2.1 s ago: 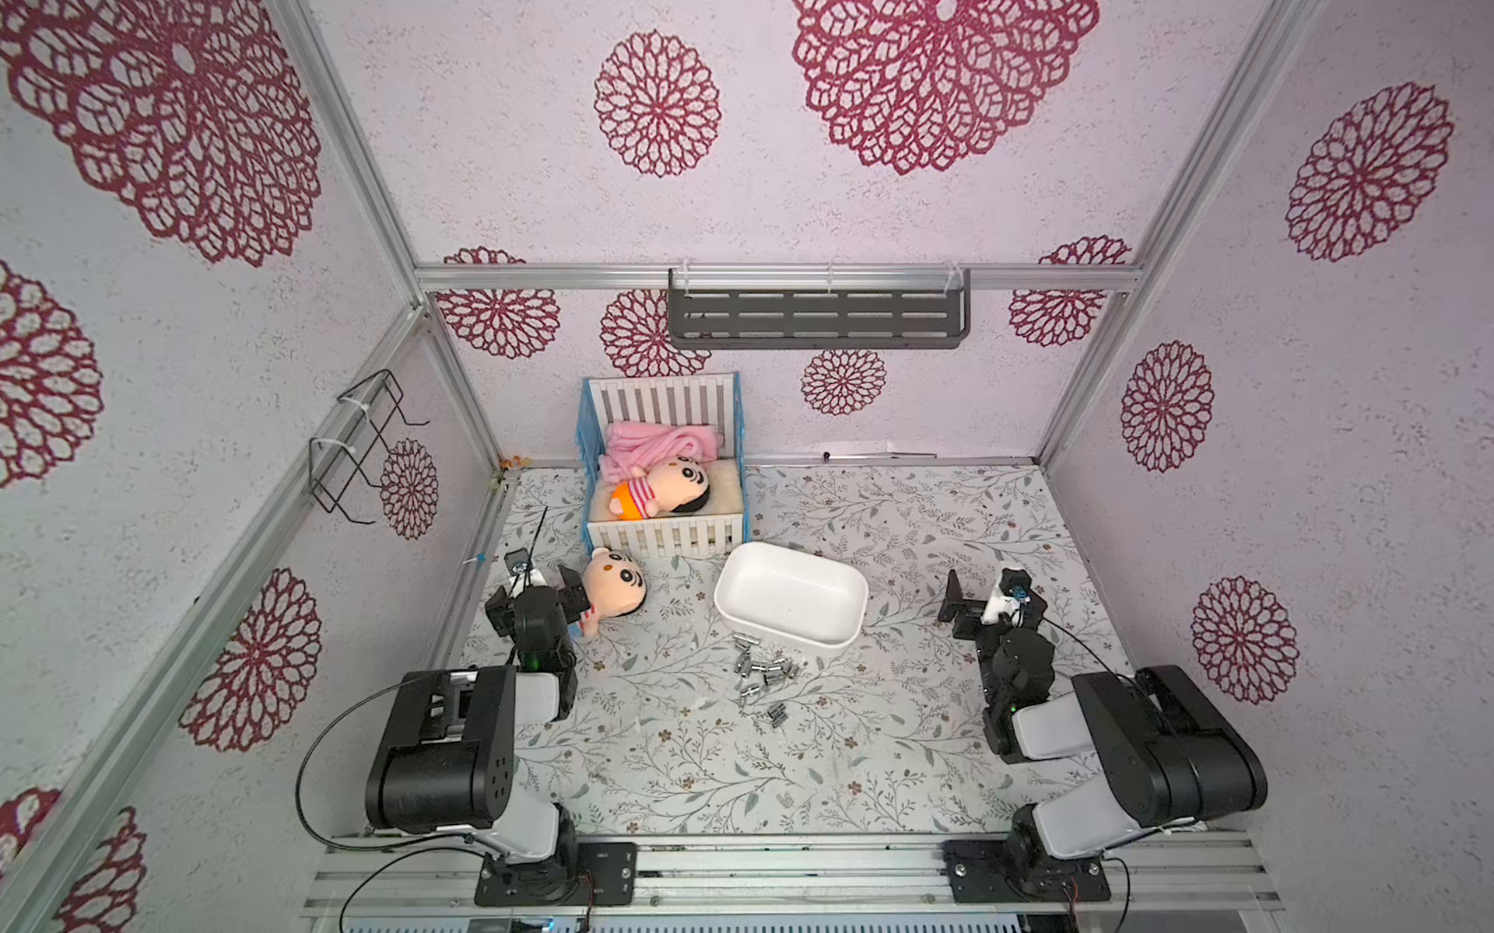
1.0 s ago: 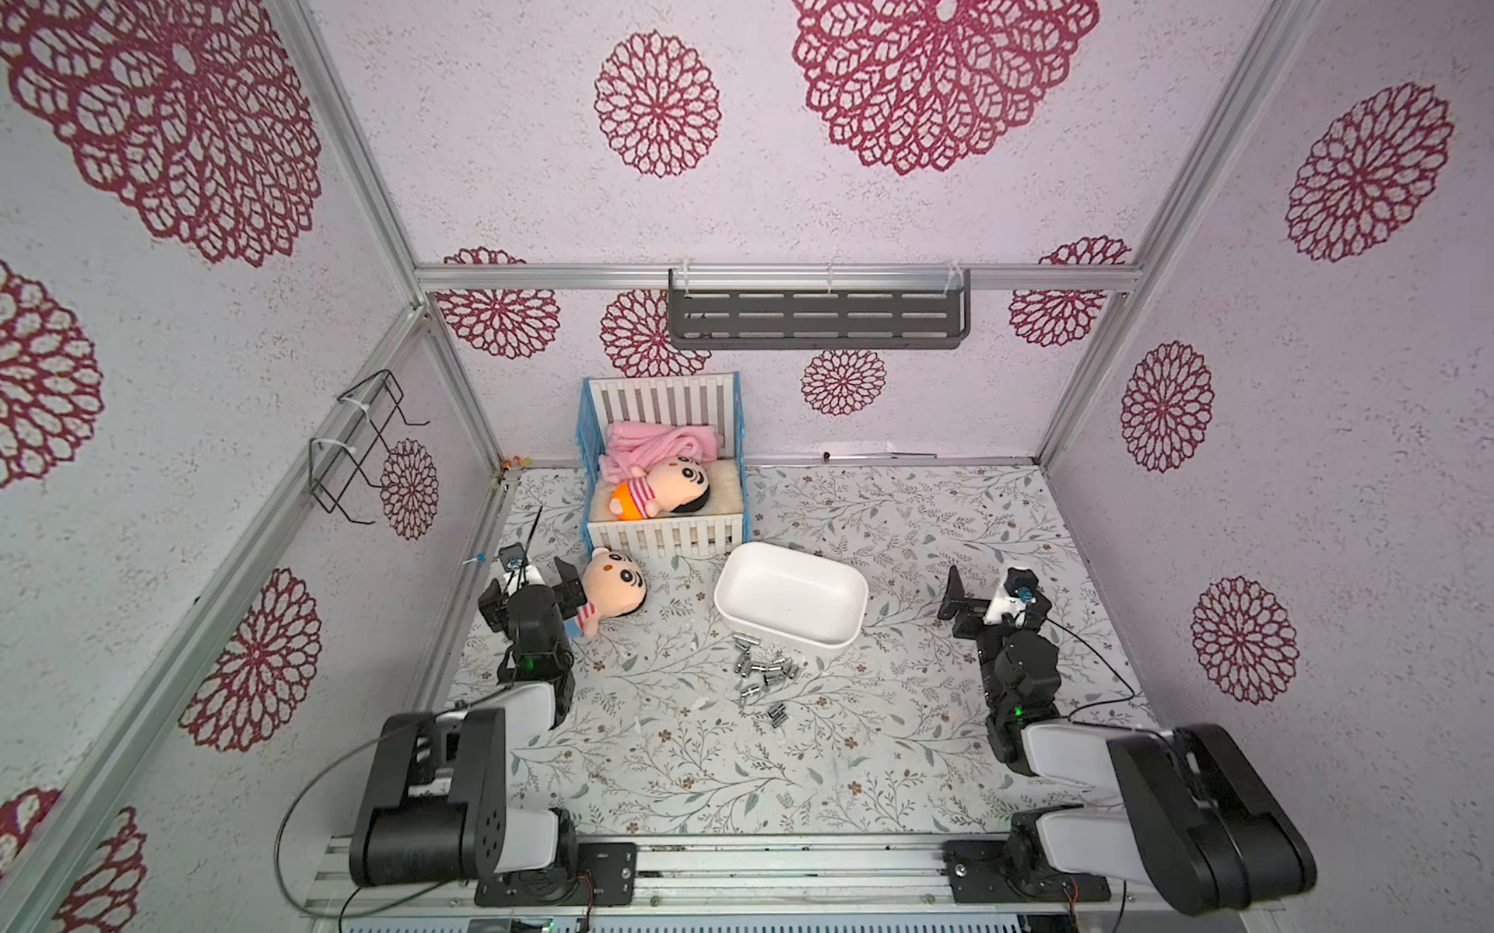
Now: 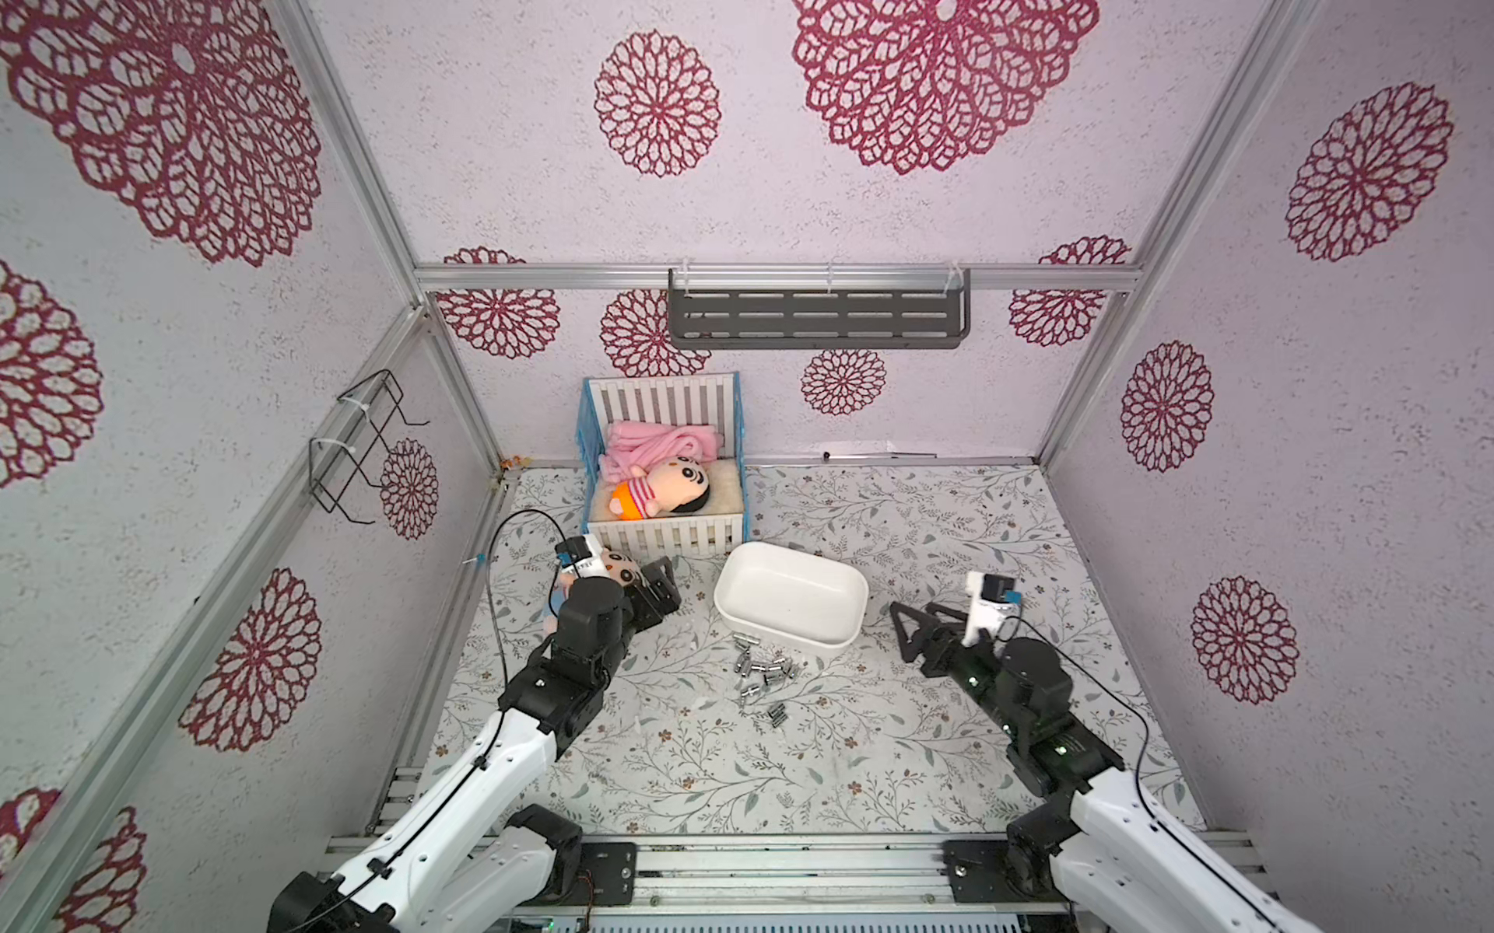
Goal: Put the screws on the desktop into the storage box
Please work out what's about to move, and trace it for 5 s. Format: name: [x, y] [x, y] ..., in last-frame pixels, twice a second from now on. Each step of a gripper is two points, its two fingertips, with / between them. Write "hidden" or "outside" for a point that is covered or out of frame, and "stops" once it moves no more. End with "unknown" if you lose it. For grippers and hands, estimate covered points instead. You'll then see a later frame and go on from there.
robot's left gripper: [617, 585]/[667, 561] [635, 662]/[689, 649] [642, 669]/[697, 658] [647, 669]/[702, 660] [653, 673]/[708, 665] [657, 675]/[712, 668] [663, 674]/[719, 667] [654, 672]/[711, 666] [642, 660]/[700, 652] [657, 671]/[714, 667] [658, 670]/[716, 667]
robot's right gripper: [891, 606]/[925, 607] [786, 681]/[817, 666] [755, 690]/[782, 676] [764, 685]/[792, 673] [758, 684]/[783, 673] [761, 685]/[785, 675] [763, 685]/[784, 676] [770, 684]/[788, 676] [763, 631]/[782, 626] [782, 606]/[803, 604] [784, 609]/[811, 605]

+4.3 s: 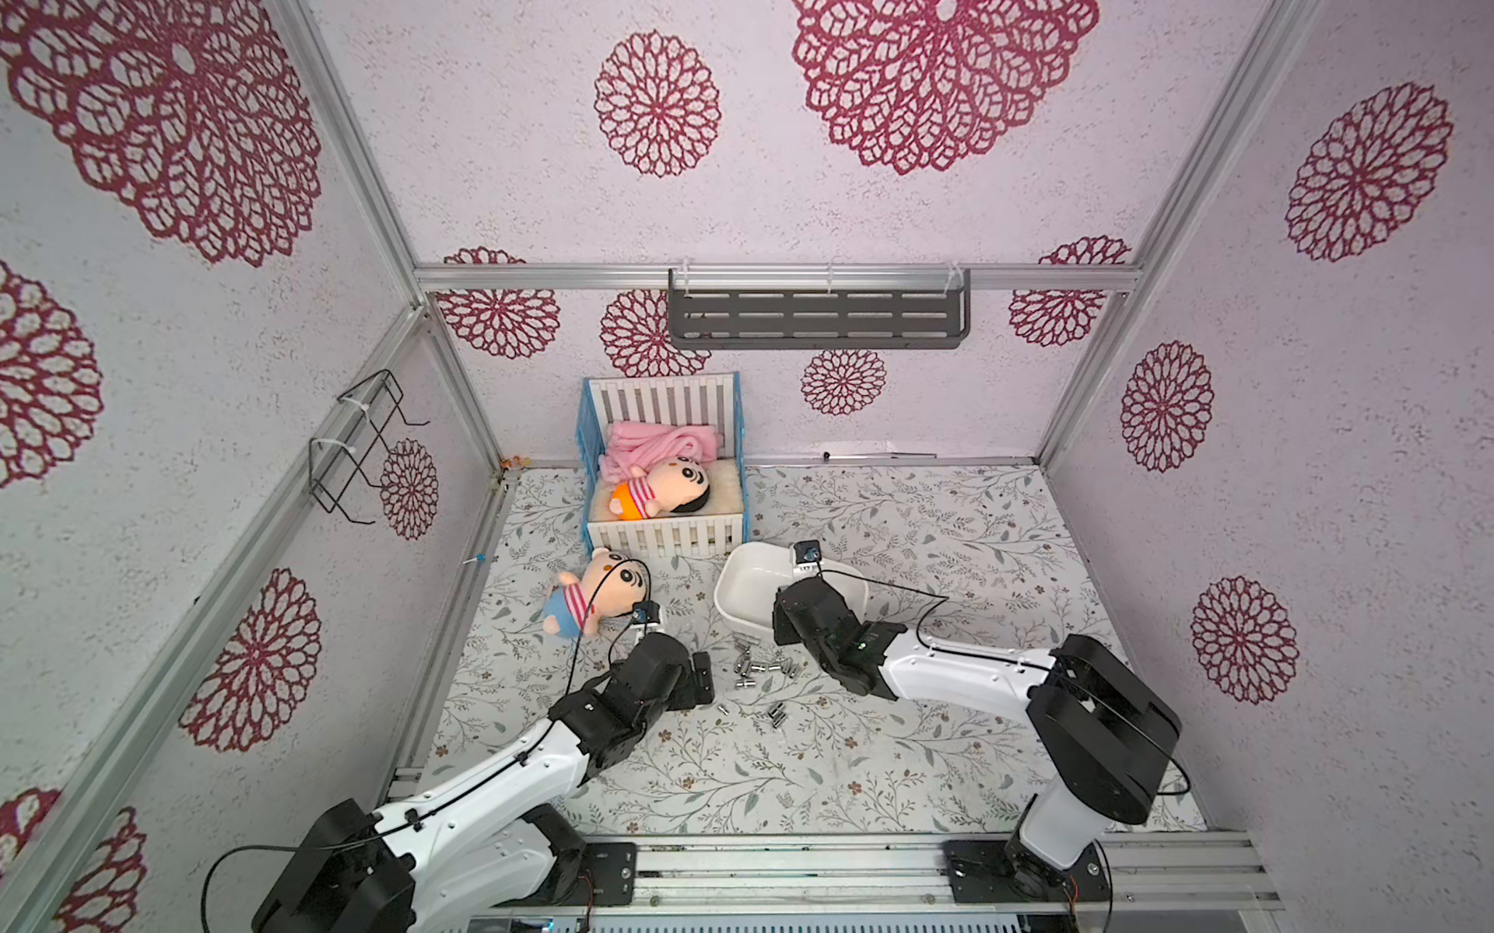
robot's right gripper: [776, 597]/[796, 594] [781, 609]/[806, 606] [764, 635]/[794, 622] [791, 744]/[818, 721] [780, 744]/[806, 722] [773, 741]/[798, 721] [769, 733]/[792, 715] [769, 728]/[787, 714] [775, 730]/[790, 719] [791, 717]/[805, 707] [790, 598]/[805, 594]

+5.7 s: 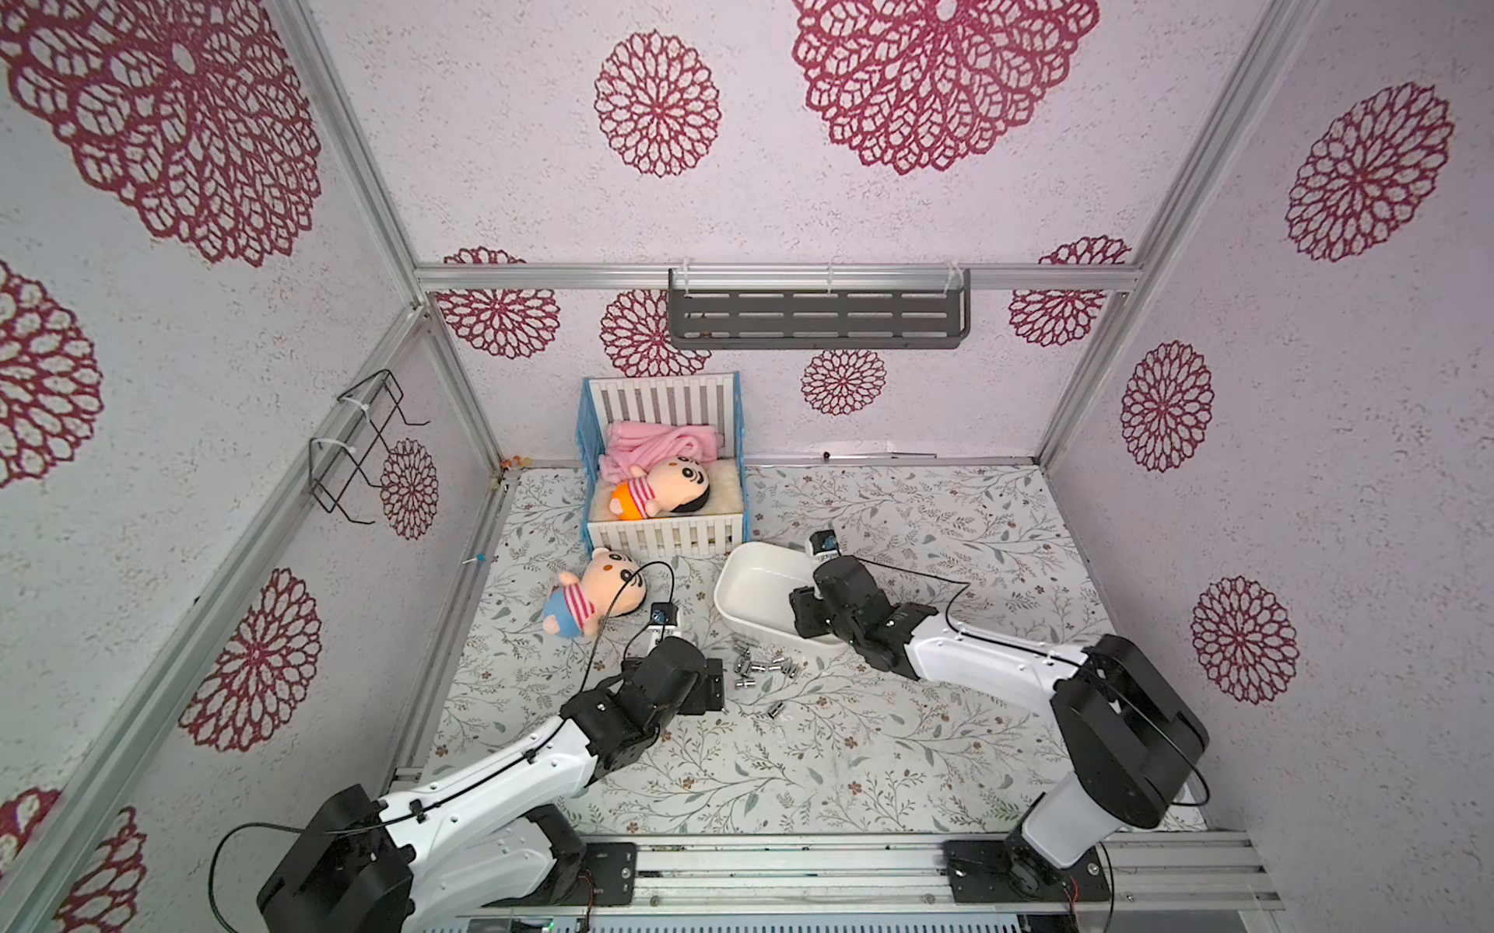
small silver screw: [775, 709] [775, 709] [775, 709] hidden hidden hidden hidden hidden hidden [747, 578] [752, 582]
robot's right gripper: [790, 598]/[814, 593] [778, 692]/[809, 670] [775, 724]/[806, 701] [768, 724]/[796, 702] [767, 724]/[793, 704] [767, 719]/[786, 705] [777, 717]/[791, 707] [788, 675]/[803, 667] [790, 603]/[808, 599] [794, 605]/[818, 599] [787, 692]/[809, 676]

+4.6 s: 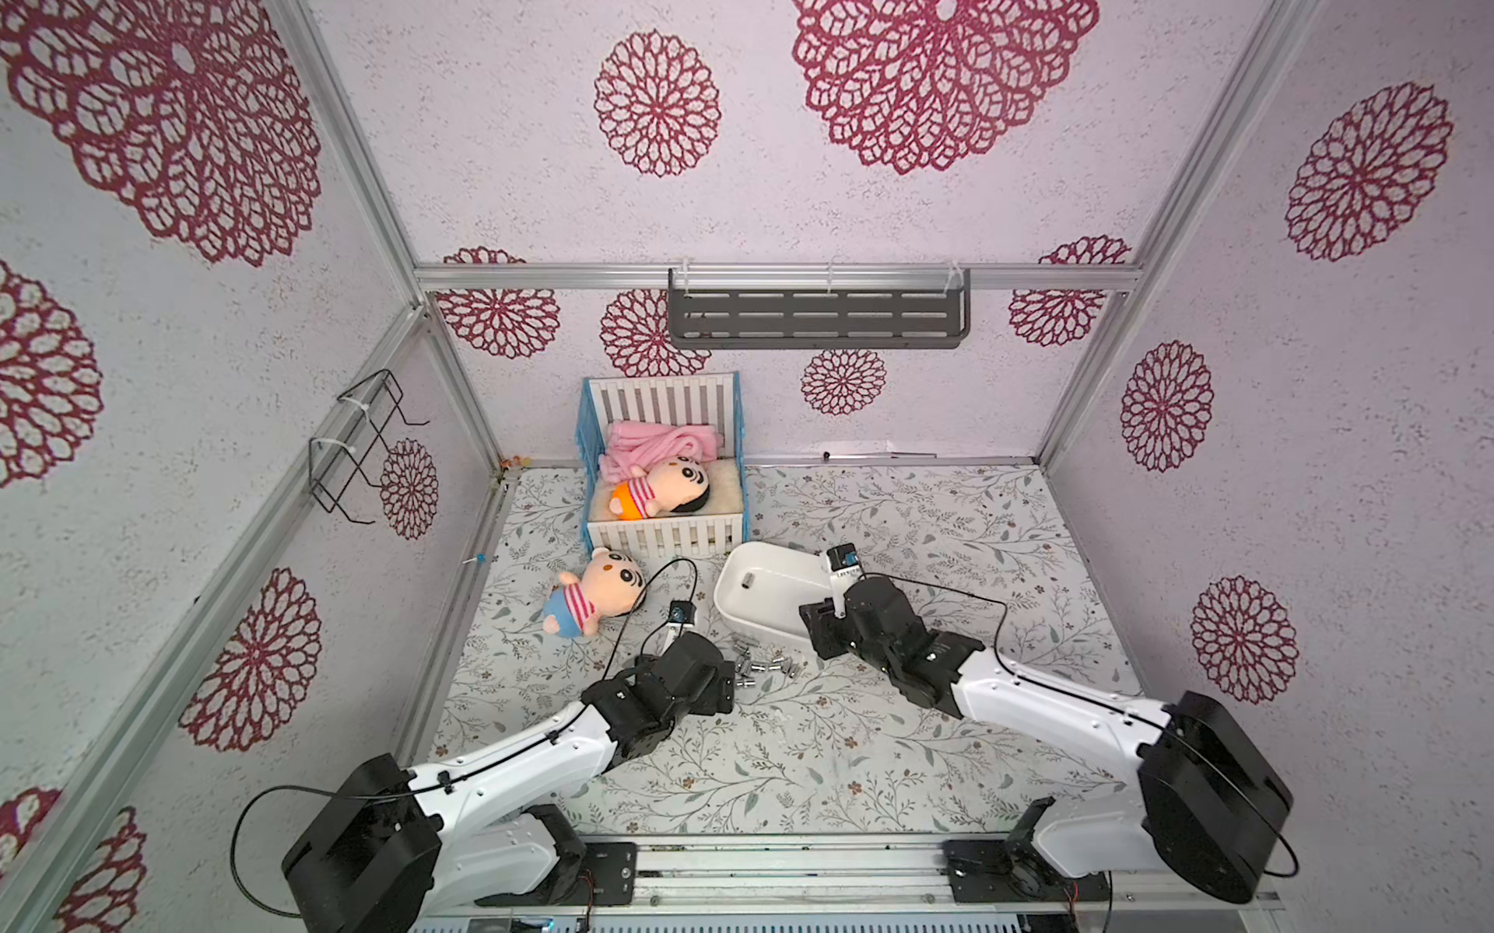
robot's right gripper: [799, 612]/[822, 604] [789, 696]/[810, 680] [789, 699]/[811, 684] [792, 686]/[815, 674] [786, 675]/[809, 664] [784, 672]/[803, 663] [795, 675]/[812, 667] [798, 675]/[815, 668] [798, 670]/[813, 664] [801, 668]/[810, 665] [810, 685]/[818, 681]

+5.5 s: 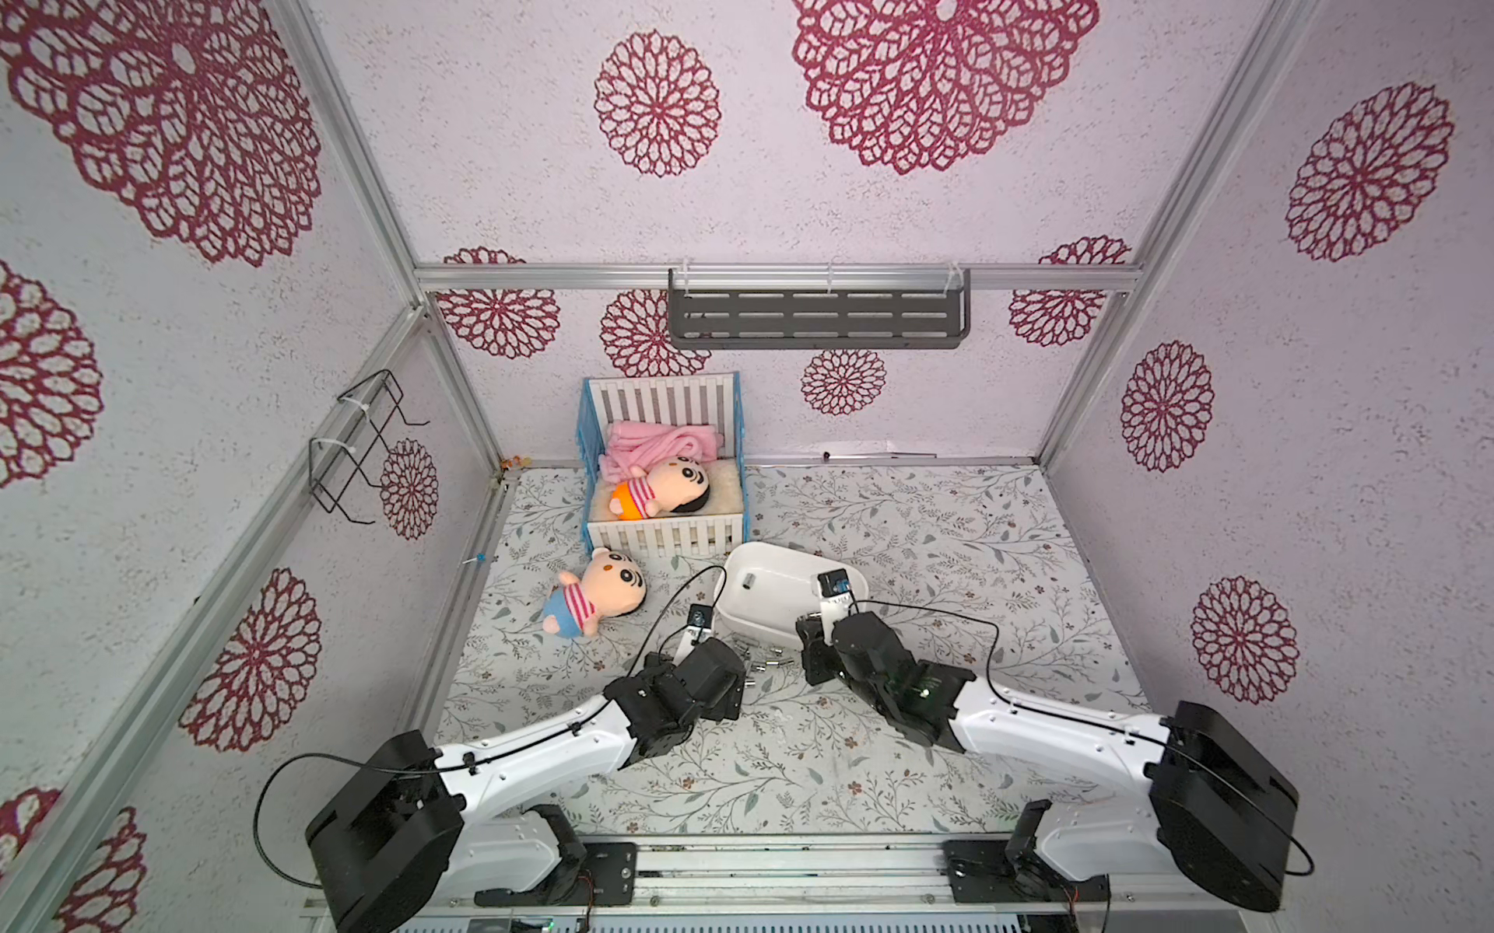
robot's left gripper: [674, 666]/[734, 677] [676, 663]/[736, 674] [671, 670]/[726, 678] [694, 721]/[738, 718] [703, 726]/[733, 720] [707, 721]/[727, 717] [715, 717]/[733, 713] [714, 714]/[732, 710] [715, 712]/[733, 709] stops
robot's right gripper: [799, 626]/[807, 623] [800, 602]/[823, 599] [856, 644]/[878, 640] stops

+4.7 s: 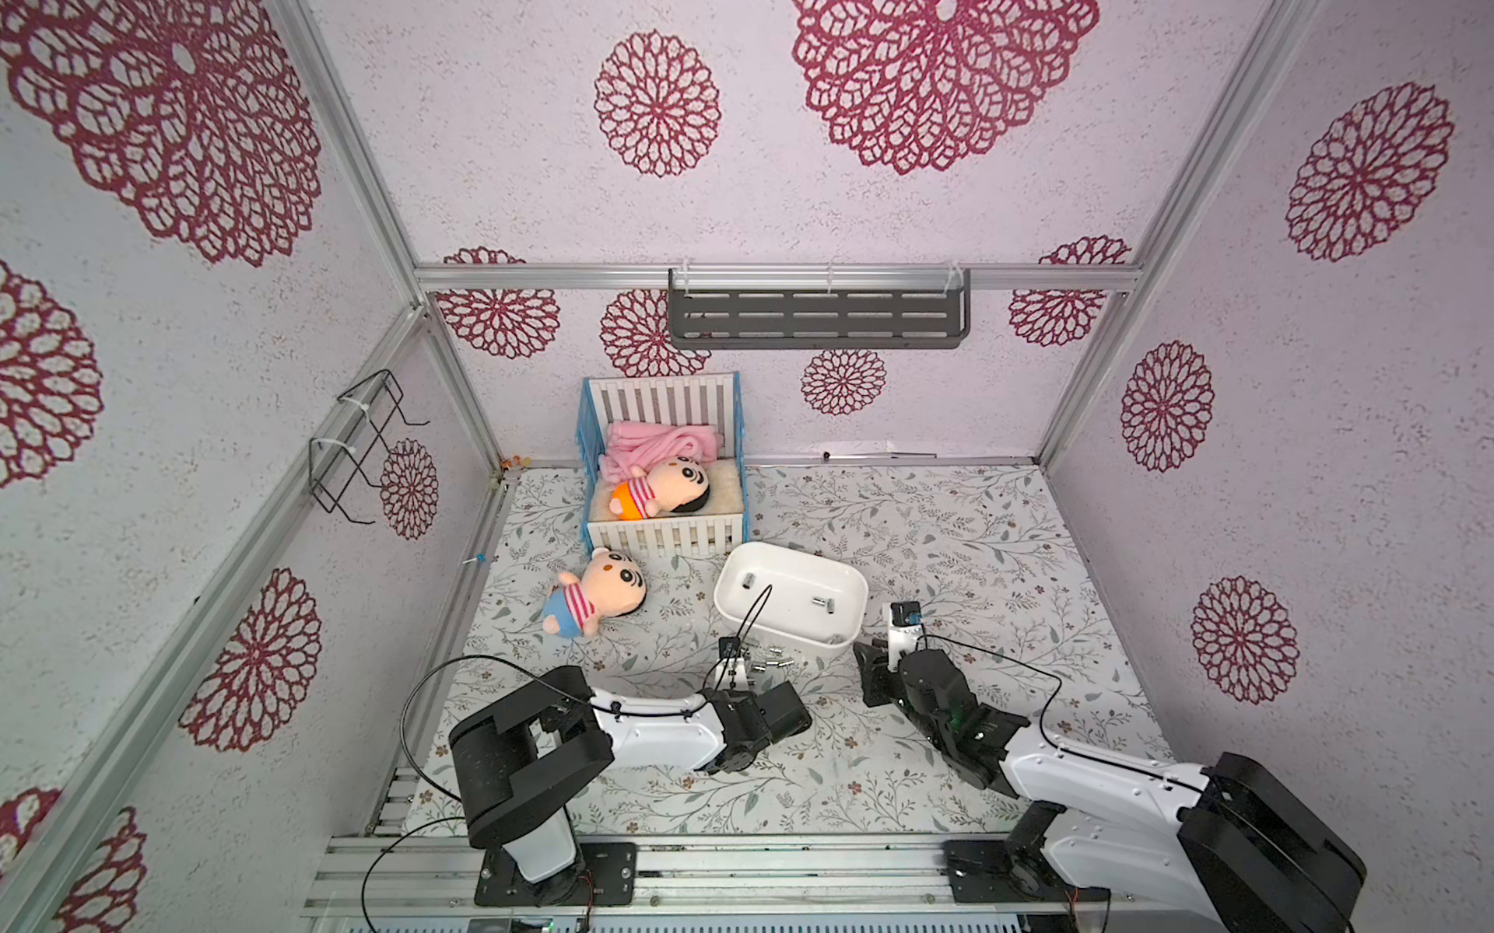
robot's left gripper: [725, 708]/[738, 707] [724, 712]/[737, 712] [757, 654]/[770, 653] [776, 604]/[788, 604] [754, 593]/[790, 595] [734, 663]/[778, 674] [723, 695]/[764, 706] [729, 693]/[769, 701] [726, 686]/[764, 686] stops

